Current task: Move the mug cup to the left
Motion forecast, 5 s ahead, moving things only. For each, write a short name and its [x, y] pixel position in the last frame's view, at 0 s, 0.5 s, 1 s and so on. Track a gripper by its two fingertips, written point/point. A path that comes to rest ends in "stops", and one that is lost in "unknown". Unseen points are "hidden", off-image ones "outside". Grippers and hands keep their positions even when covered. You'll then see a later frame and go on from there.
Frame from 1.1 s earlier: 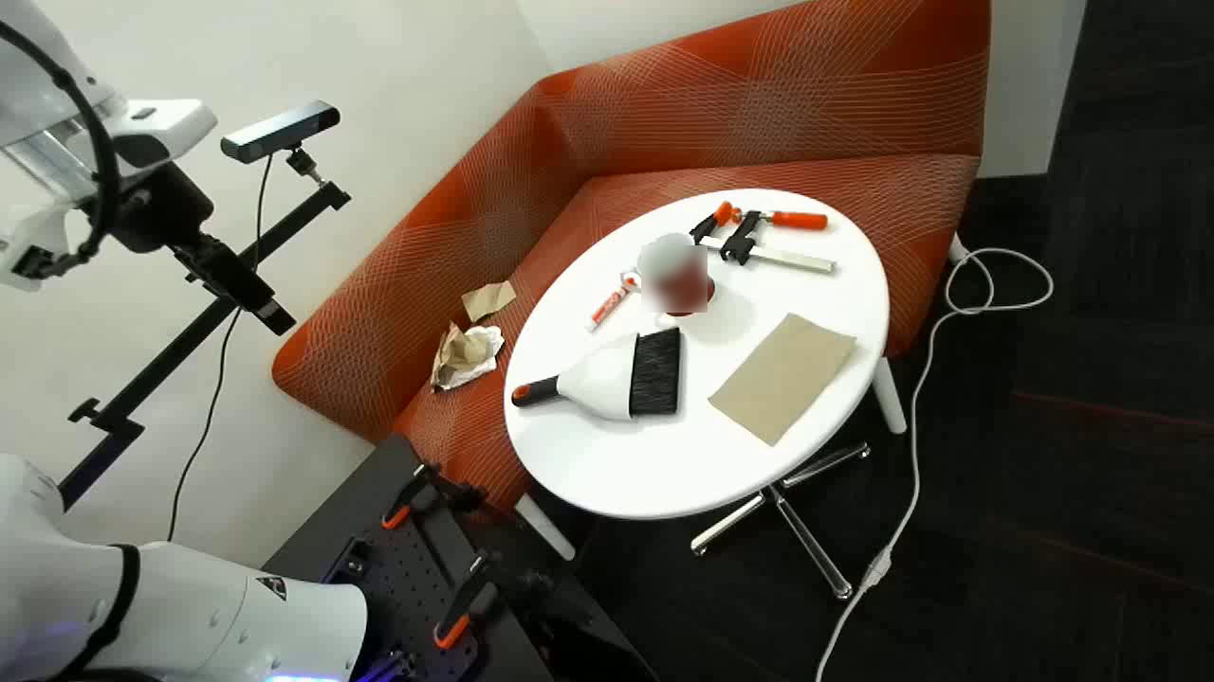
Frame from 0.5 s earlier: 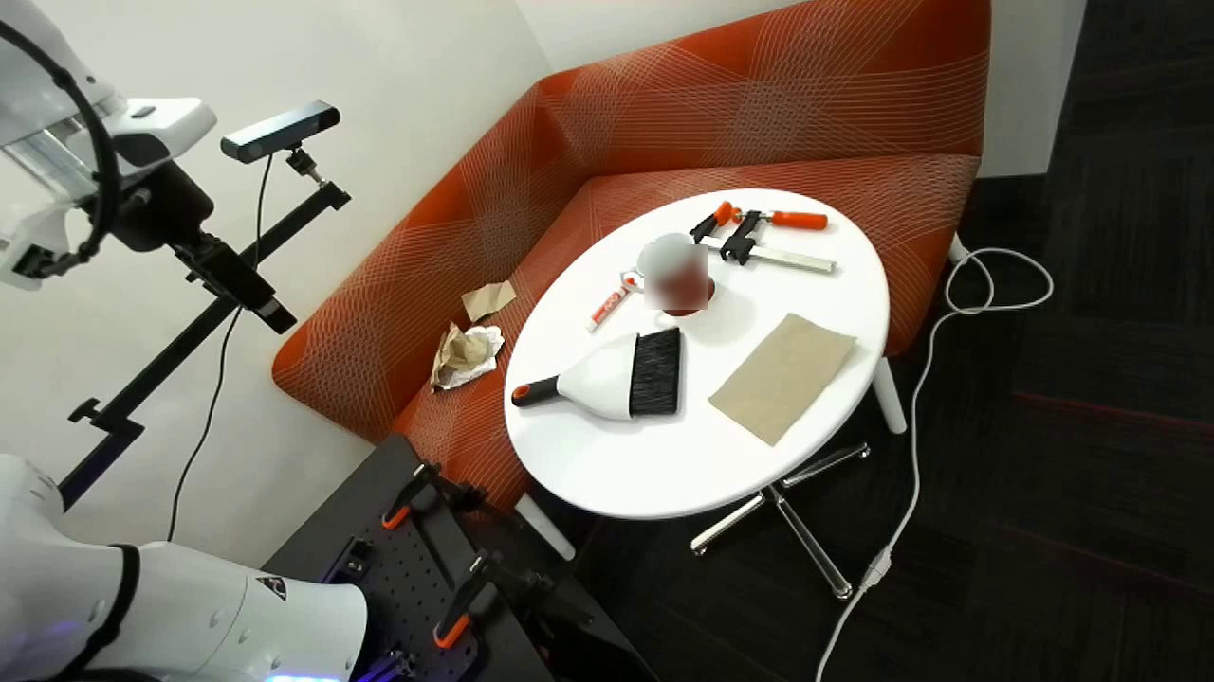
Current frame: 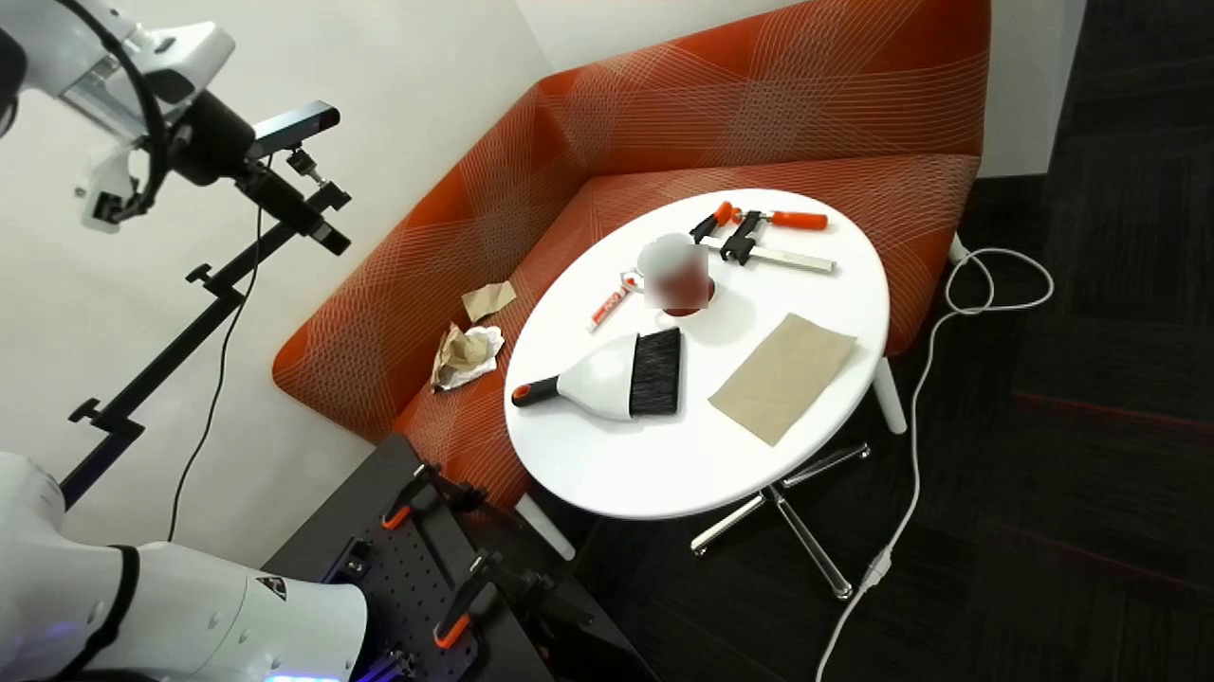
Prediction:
gripper: [343, 249]/[317, 228] [469, 181]/[445, 159] [567, 182]/[543, 161] [621, 216]/[597, 194] [630, 230]/[607, 207] [638, 249]/[616, 225] [651, 254]/[629, 231] [672, 255]/[649, 234] [688, 257]/[669, 241] [685, 255]/[680, 251] [680, 251]/[677, 249]

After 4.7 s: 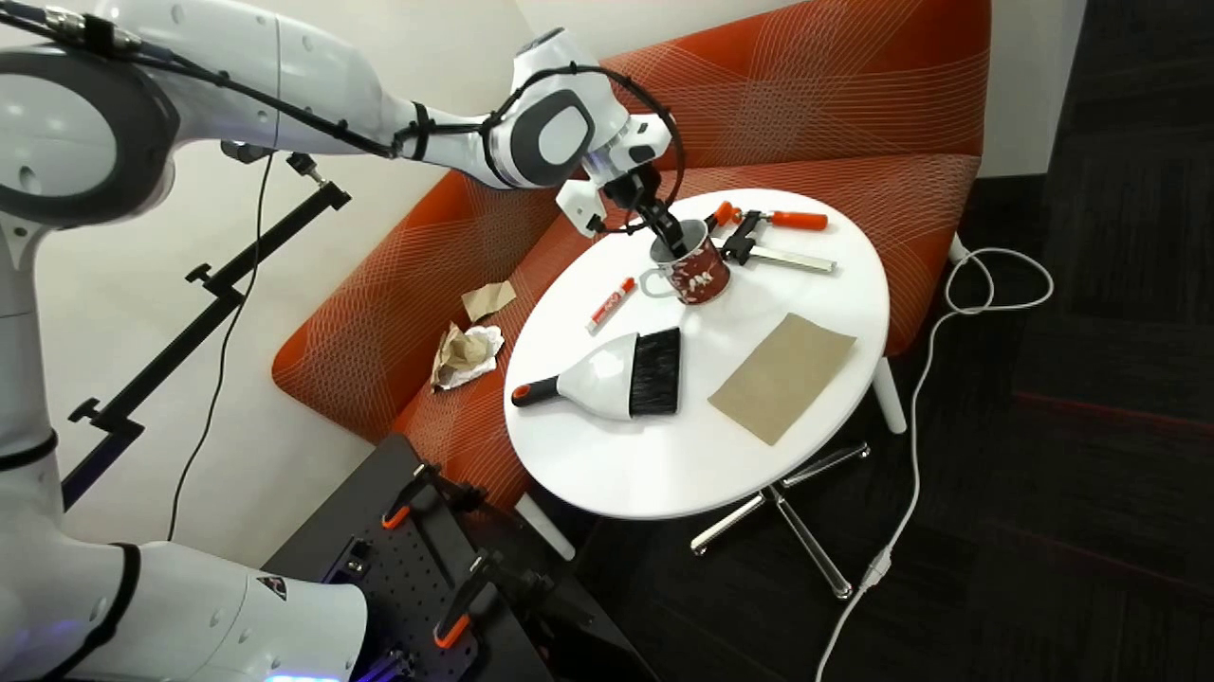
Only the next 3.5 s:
red patterned mug: [689, 263] [678, 249] [641, 235] [610, 230] [600, 240] stops
gripper: [683, 255]/[681, 253] [675, 242]/[673, 240] [633, 215]/[630, 213] [598, 227]/[596, 226] [588, 238]/[585, 238] [591, 238]/[579, 238] [589, 212]/[558, 215] [574, 190]/[539, 196]

